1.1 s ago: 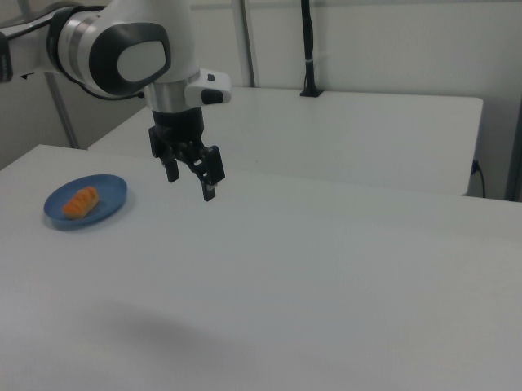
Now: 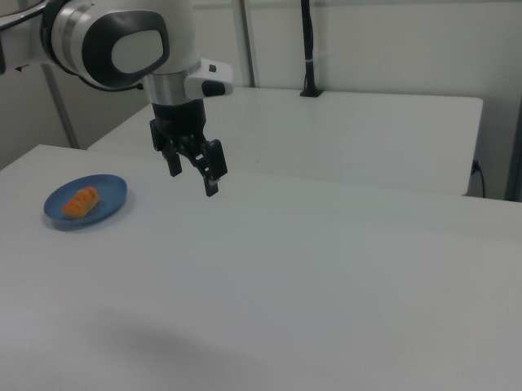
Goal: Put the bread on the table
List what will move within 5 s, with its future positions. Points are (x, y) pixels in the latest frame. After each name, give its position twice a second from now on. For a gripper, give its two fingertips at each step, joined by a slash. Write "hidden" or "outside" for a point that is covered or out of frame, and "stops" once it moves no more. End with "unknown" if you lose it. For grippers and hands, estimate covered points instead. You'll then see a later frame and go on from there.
golden bread roll: (81, 203) (81, 203) (81, 203) (81, 203) (81, 203) (81, 203) (81, 203) (67, 203) (44, 204) (21, 204) (12, 224)
gripper: (213, 194)/(180, 176) (184, 170)/(153, 153) (136, 135)/(113, 118) (114, 147)/(94, 128) (101, 180)/(81, 163) (93, 199)/(72, 183) (88, 214)/(69, 202) (85, 207)/(78, 203) (69, 164)/(65, 161) (23, 182)/(18, 180) (3, 243)/outside

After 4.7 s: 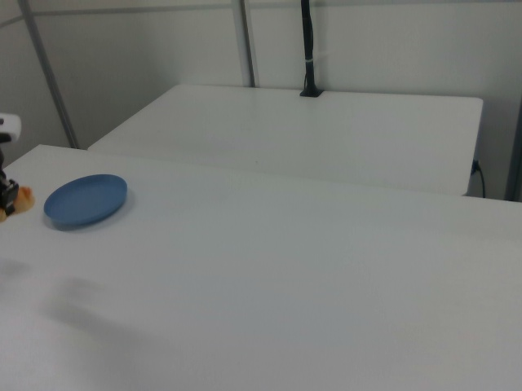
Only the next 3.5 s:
golden bread roll: (11, 204) (13, 239) (14, 273) (14, 280) stops
gripper: (9, 211)/(5, 209) (4, 262)/outside (10, 287)/(6, 285) (19, 292)/outside (18, 291)/outside (23, 252)/outside (47, 207)/(19, 197) (146, 183)/(115, 173)

